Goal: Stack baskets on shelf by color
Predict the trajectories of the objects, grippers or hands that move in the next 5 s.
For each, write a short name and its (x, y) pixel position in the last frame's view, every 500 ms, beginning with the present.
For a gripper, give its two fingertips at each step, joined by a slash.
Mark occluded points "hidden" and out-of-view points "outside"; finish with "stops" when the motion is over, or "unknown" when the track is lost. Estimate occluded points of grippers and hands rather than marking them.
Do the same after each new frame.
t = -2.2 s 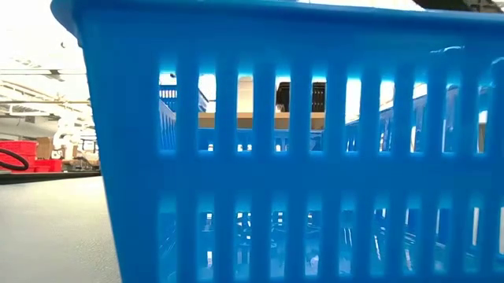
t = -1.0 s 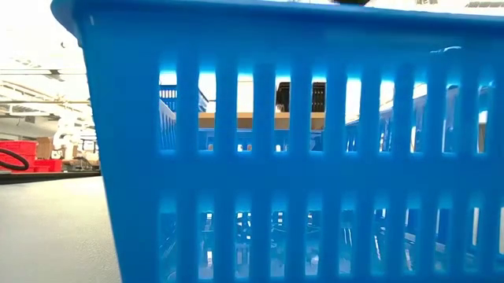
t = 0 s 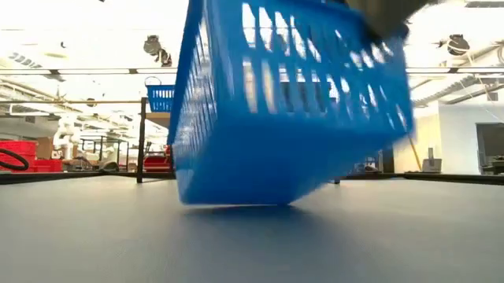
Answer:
blue slotted plastic basket: (282, 101) (208, 47) (163, 20) (180, 40) (175, 52) (180, 71) (184, 83) (184, 88) (184, 93) stops
right gripper: (370, 42)/(364, 33) outside outside (190, 28)/(194, 28) (180, 40)/(184, 40) (182, 61)/(187, 61) (181, 63)/(186, 61) (186, 68)/(191, 68) (163, 47)/(169, 46) (186, 39)/(192, 37) (239, 37)/(245, 35)

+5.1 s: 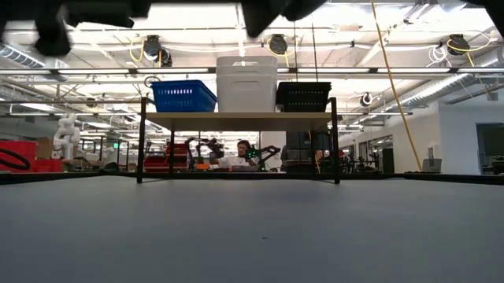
blue slotted plastic basket: hidden hidden hidden hidden hidden hidden hidden (1, 132) (43, 78) (128, 23) (180, 33)
right gripper: (250, 37)/(256, 35) (242, 47)/(248, 45) (234, 58)/(240, 56) (235, 76)/(241, 74) outside outside outside outside outside outside (353, 11)/(352, 2)

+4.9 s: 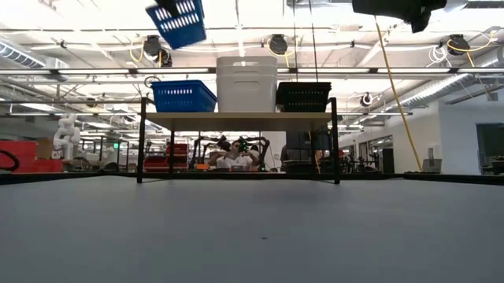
blue slotted plastic basket: (178, 20) (187, 73) (187, 79) (190, 85) (190, 91) stops
left gripper: (176, 17)/(177, 14) (180, 70)/(182, 67) (179, 76)/(180, 72) (187, 72)/(188, 68) (181, 53)/(185, 47) (173, 46)/(177, 39) (164, 50)/(166, 43) (158, 64)/(160, 58) (152, 74)/(153, 66) (153, 83)/(153, 75) (153, 83)/(153, 75)
right gripper: (353, 11)/(352, 2) (353, 10)/(352, 2) (353, 10)/(352, 2) (353, 10)/(353, 3) (347, 15)/(347, 10) outside outside (408, 11)/(408, 5) (398, 28)/(402, 22) (396, 34)/(399, 28) (396, 34)/(399, 28)

